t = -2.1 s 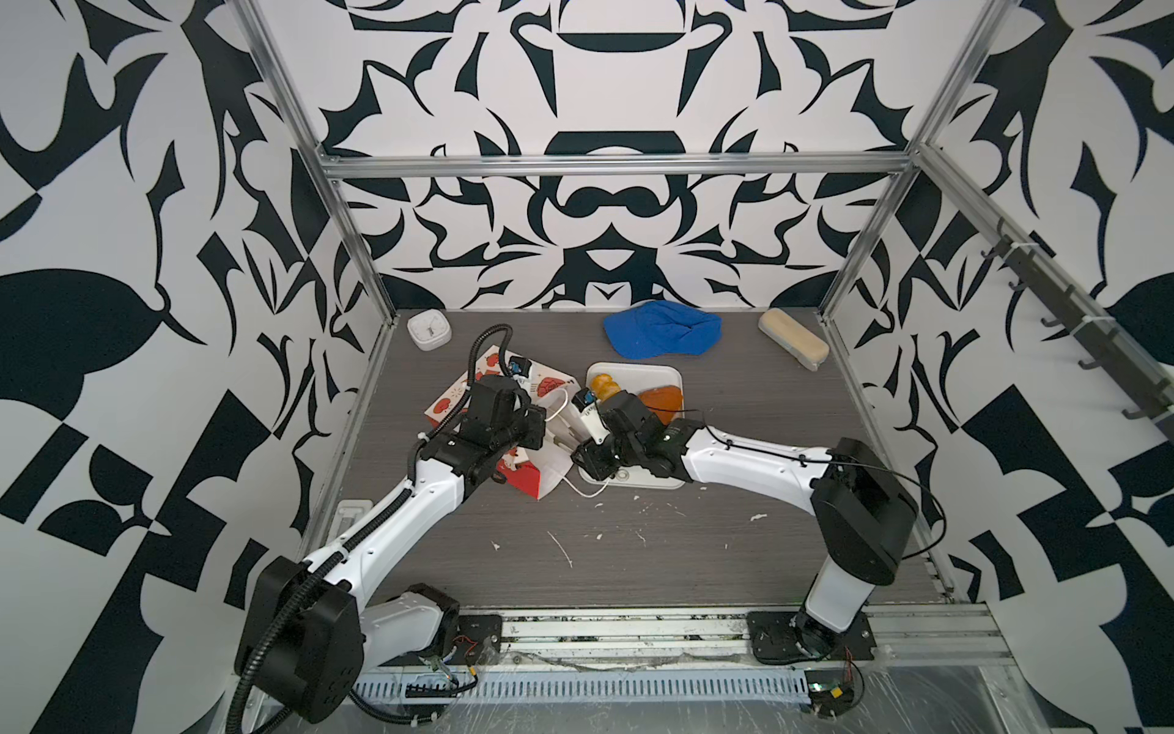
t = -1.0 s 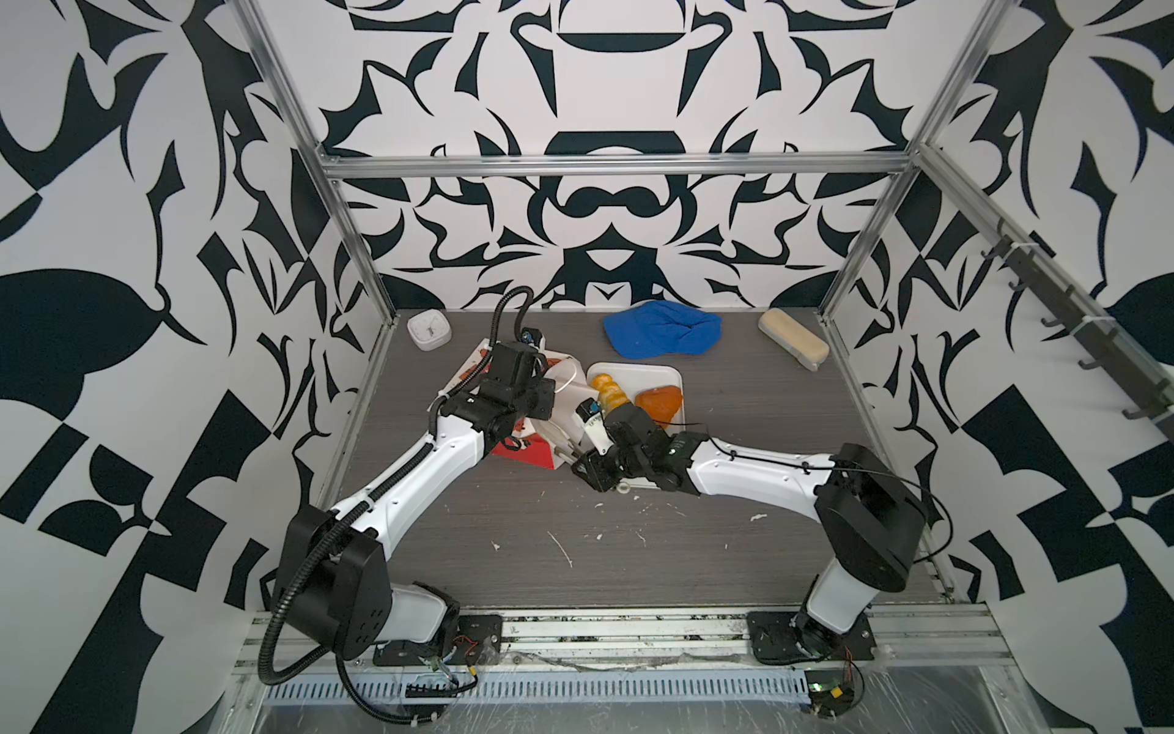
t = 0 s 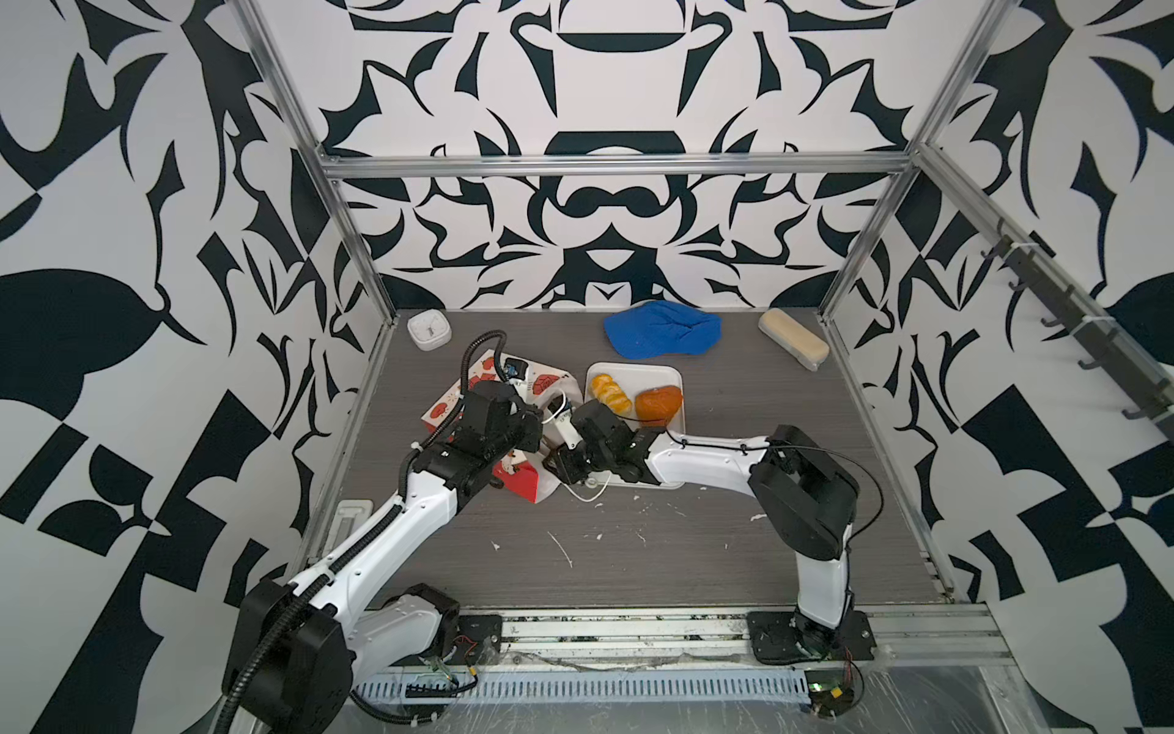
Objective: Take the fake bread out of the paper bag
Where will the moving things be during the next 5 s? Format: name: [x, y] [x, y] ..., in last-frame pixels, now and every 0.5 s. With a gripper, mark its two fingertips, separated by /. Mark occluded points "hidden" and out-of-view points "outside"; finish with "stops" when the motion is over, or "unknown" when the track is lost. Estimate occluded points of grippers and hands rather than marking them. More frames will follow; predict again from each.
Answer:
robot's left gripper: [536, 409]/[537, 409] [541, 407]/[542, 407] [543, 407]/[544, 407] [544, 407]/[545, 407] [545, 407]/[547, 407] [546, 405]/[548, 405] [548, 405]/[550, 406] [554, 409]/[556, 409] [556, 416]/[559, 416] [557, 419]/[559, 420] [548, 412]/[550, 412]

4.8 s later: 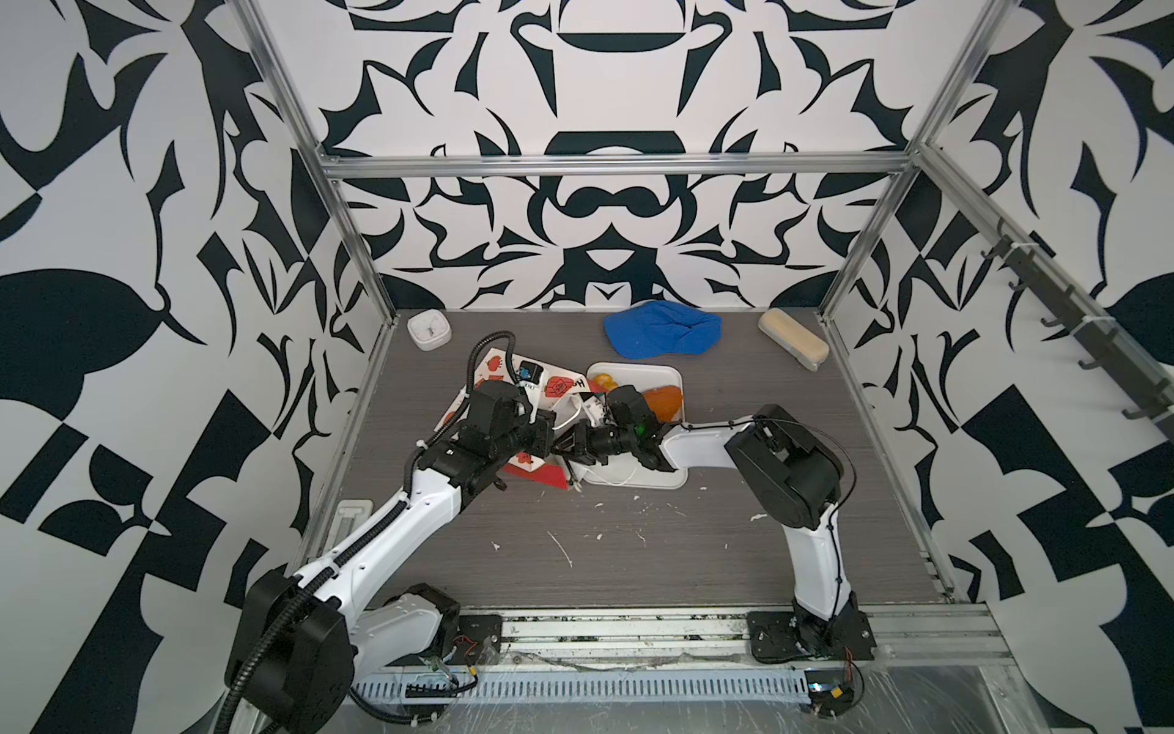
metal tongs with white tips: [560, 450] [574, 451] [567, 450] [577, 451] [587, 453] [583, 450] [592, 450] [606, 470] [590, 478] [568, 482] [573, 481]
robot's left gripper: [552, 415]/[555, 416] [544, 413]/[547, 413] [540, 412]/[542, 413] [541, 410]/[544, 411] [549, 406]/[551, 407] [552, 416]/[554, 417] [552, 414]/[554, 415] [546, 405]/[548, 406] [556, 385]/[558, 387] [576, 369]/[577, 370] [555, 381]/[557, 383]
robot's right gripper: [550, 448]/[554, 450] [566, 448]/[571, 449] [554, 447]/[558, 450] [570, 445]/[576, 446] [582, 453]/[588, 455] [563, 446]/[569, 448] [579, 451]/[586, 452] [597, 475]/[604, 474] [569, 490]/[575, 489] [548, 481]/[553, 482] [553, 484]/[559, 483]

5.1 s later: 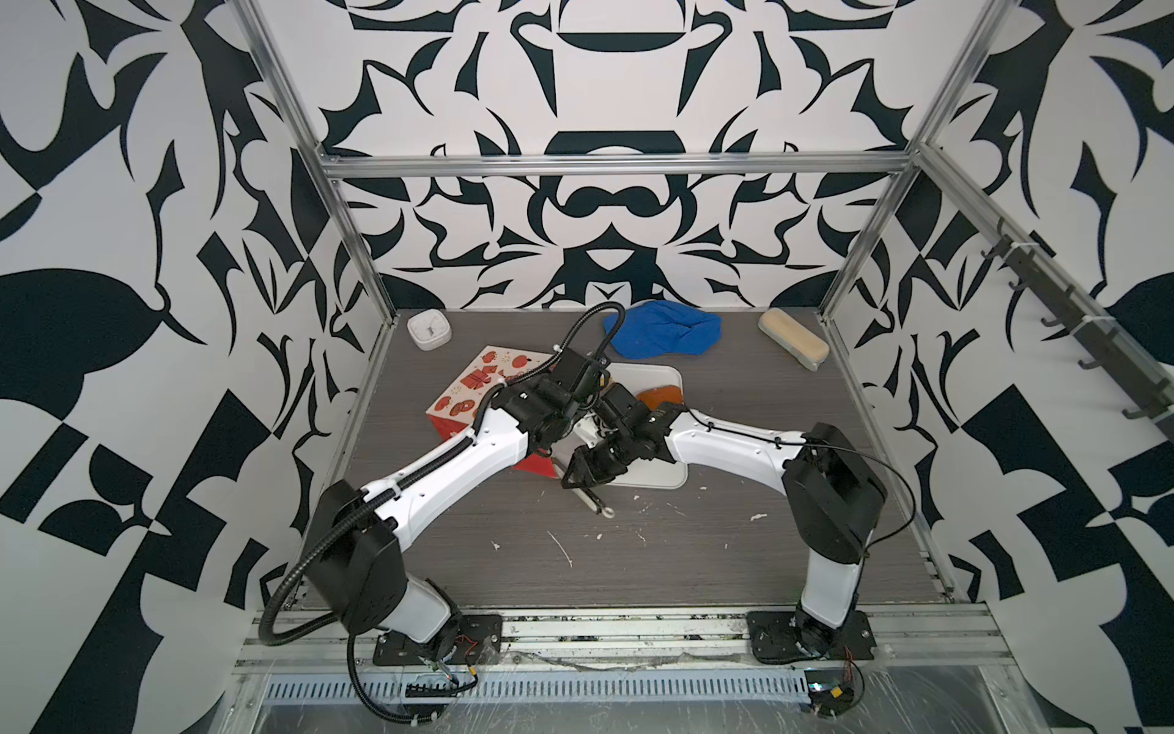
metal tongs with white tips: [576, 481] [609, 470] [614, 469] [604, 468] [594, 462] [588, 458] [585, 461] [589, 456] [602, 451] [631, 450] [664, 459]
robot's left gripper: [553, 389]/[555, 391] [550, 412]/[553, 416] [551, 414]/[556, 417] [553, 416]/[557, 420] [554, 417]/[558, 421] [554, 417]/[559, 421] [555, 418]/[560, 422] [554, 419]/[559, 423] [552, 418]/[556, 421] [548, 412]/[552, 415] [543, 406]/[547, 409]
robot's right gripper: [564, 484]/[571, 482] [597, 472]/[604, 468] [607, 475]/[615, 467] [595, 475]/[609, 463] [586, 467]/[600, 455] [579, 459]/[593, 447] [576, 467]/[586, 458] [580, 456]/[588, 449] [598, 457]/[605, 451] [627, 456]/[635, 452] [667, 472]/[675, 467]

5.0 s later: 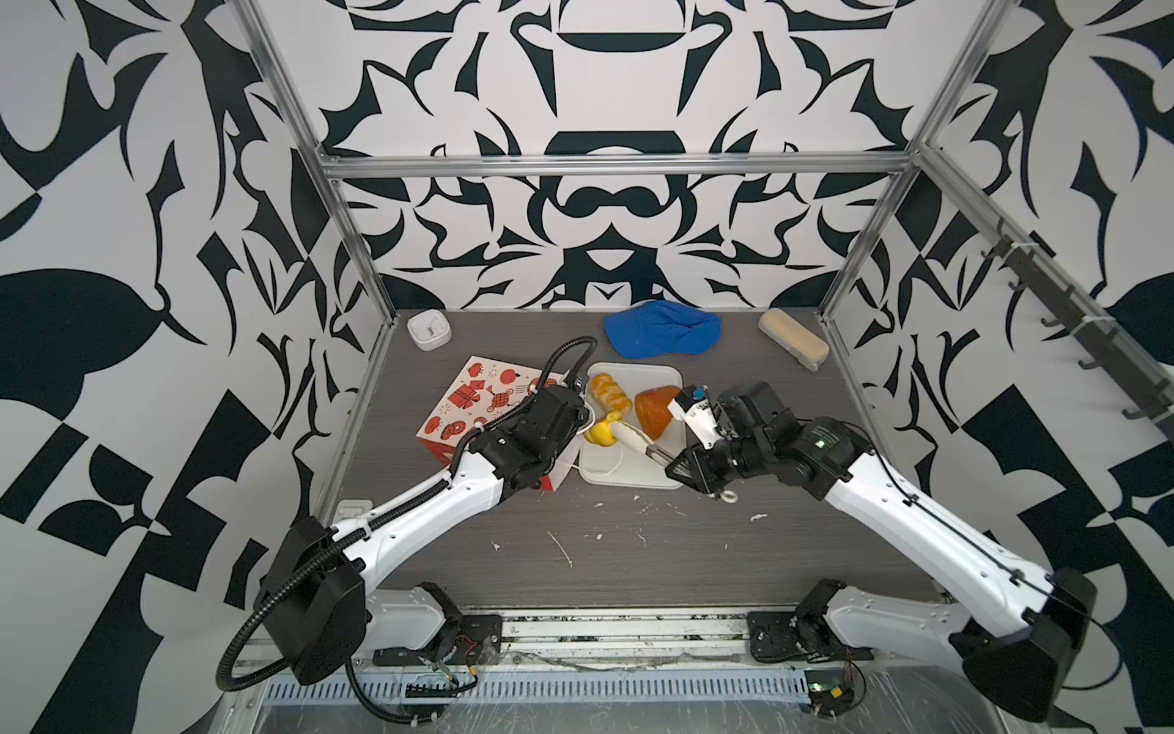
metal tongs with white tips: [664, 459] [669, 457] [674, 455] [668, 443] [655, 437] [638, 457] [594, 470] [572, 455] [566, 456] [564, 468] [557, 467]
small yellow bread roll: [604, 431] [618, 438] [633, 445] [630, 441] [628, 436] [629, 433] hidden [629, 440] [629, 440] hidden [627, 433]
robot's right gripper: [667, 472]/[675, 467] [695, 491]/[705, 488] [680, 471]/[691, 468] [667, 456]/[683, 452] [662, 441]/[677, 436] [638, 468]/[649, 461] [590, 478]/[600, 470] [562, 459]/[573, 450] [556, 457]/[567, 449] [554, 472]/[565, 463] [547, 473]/[559, 465]

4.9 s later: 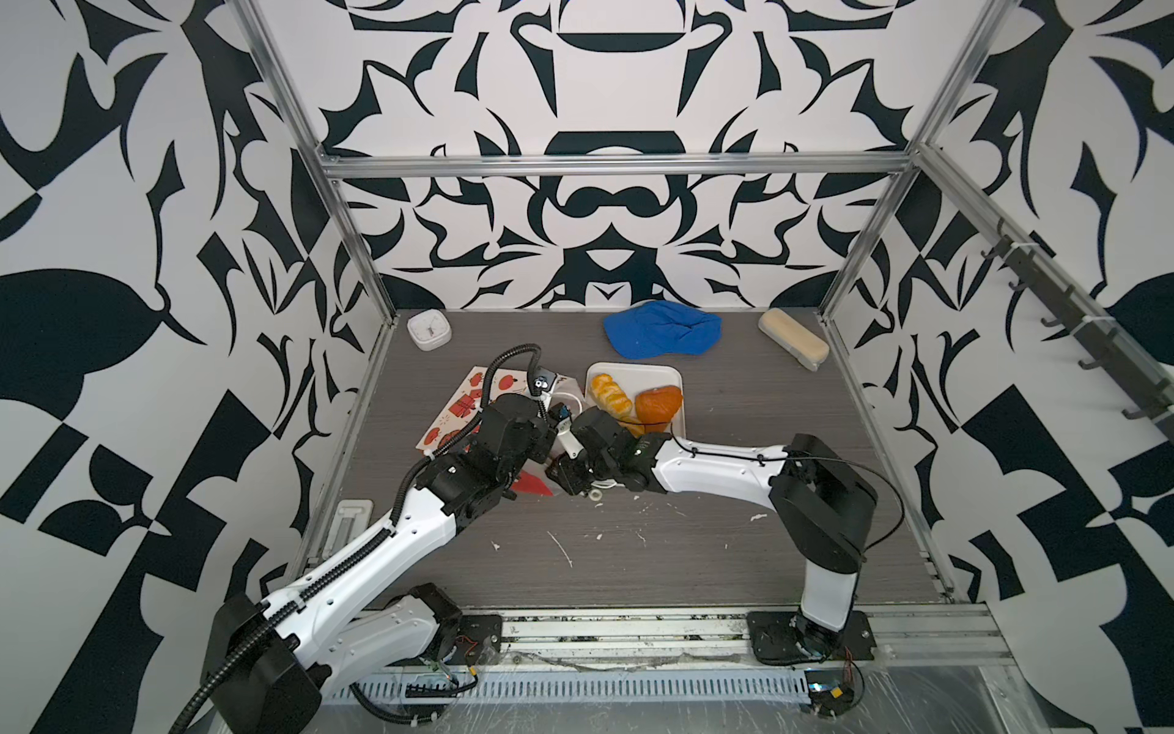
red and white paper bag: [497, 426] [491, 429] [504, 417] [505, 420] [501, 430] [502, 433] [506, 427] [511, 419] stops
metal tongs with white tips: [558, 466] [551, 471] [566, 463] [564, 463] [553, 467] [557, 468] [566, 471] [576, 476] [585, 480] [585, 470] [585, 457]
robot's left gripper: [540, 405]/[545, 408] [543, 410]/[549, 412] [555, 409]/[560, 413] [552, 401]/[565, 411] [529, 410]/[557, 428] [543, 428]/[549, 432] [547, 430]/[548, 430] [556, 418]/[557, 419] stops
robot's right gripper: [547, 472]/[559, 464] [536, 479]/[549, 470] [549, 477]/[562, 470] [552, 456]/[567, 451] [541, 472]/[555, 465] [542, 476]/[554, 470] [553, 475]/[565, 473] [568, 489]/[579, 487] [574, 489]/[585, 488] [572, 473]/[586, 471] [575, 466]/[589, 464]

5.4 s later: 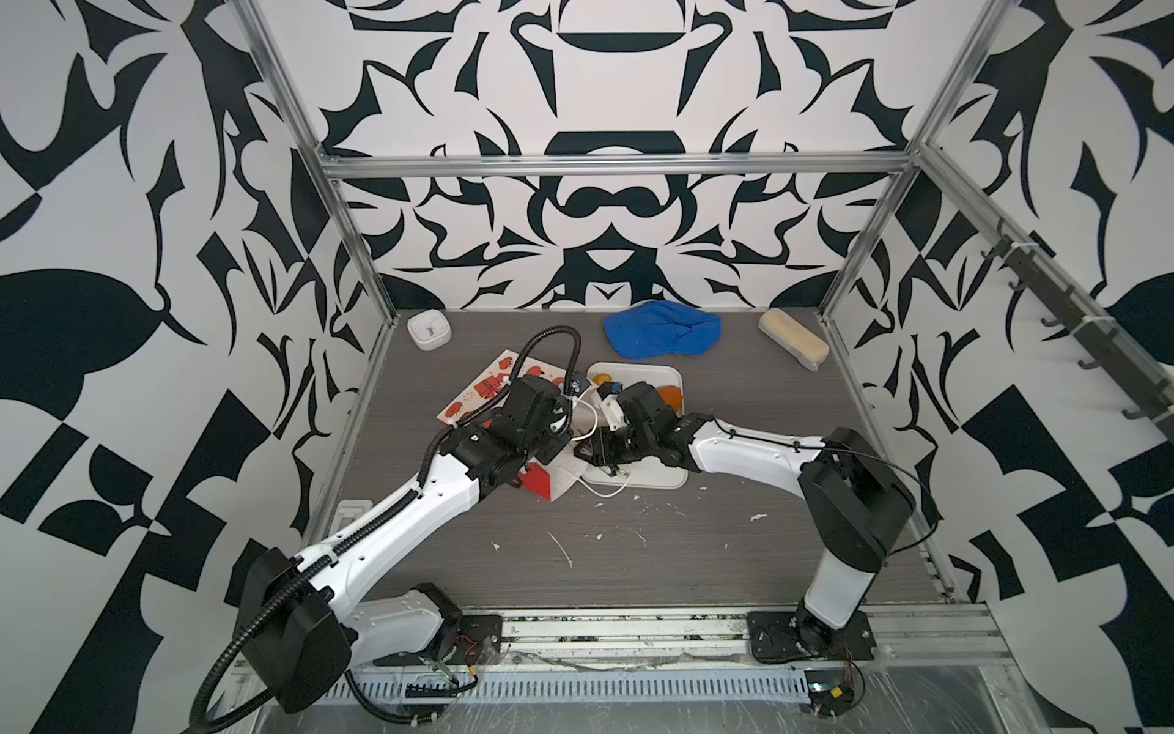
red and white paper bag: [516, 420] [512, 420] [510, 418] [514, 418] [516, 416] [519, 414] [517, 411] [506, 408] [497, 407] stops
metal tongs with white tips: [585, 448] [576, 448] [572, 448] [574, 459] [590, 463] [605, 467] [622, 473] [643, 484] [660, 490] [662, 484] [664, 481]
golden croissant: hidden hidden hidden hidden hidden hidden [572, 434] [585, 435] [599, 435] [606, 430] [611, 428]
robot's left gripper: [556, 416]/[557, 417] [558, 416]/[558, 417] [559, 416]/[559, 417] [559, 416]/[560, 417] [560, 413]/[561, 414] [555, 407]/[556, 408] [552, 406]/[553, 407] [545, 405]/[546, 406] [532, 398]/[533, 398] [511, 386]/[512, 387] [505, 384]/[506, 385]
robot's right gripper: [575, 453]/[590, 452] [563, 455]/[579, 454] [558, 455]/[573, 455] [564, 462]/[570, 462] [566, 457]/[573, 457] [594, 464]/[600, 464] [610, 475]/[615, 475] [639, 496]/[644, 496] [667, 501]/[673, 500] [667, 498]/[674, 497] [653, 490]/[660, 489]

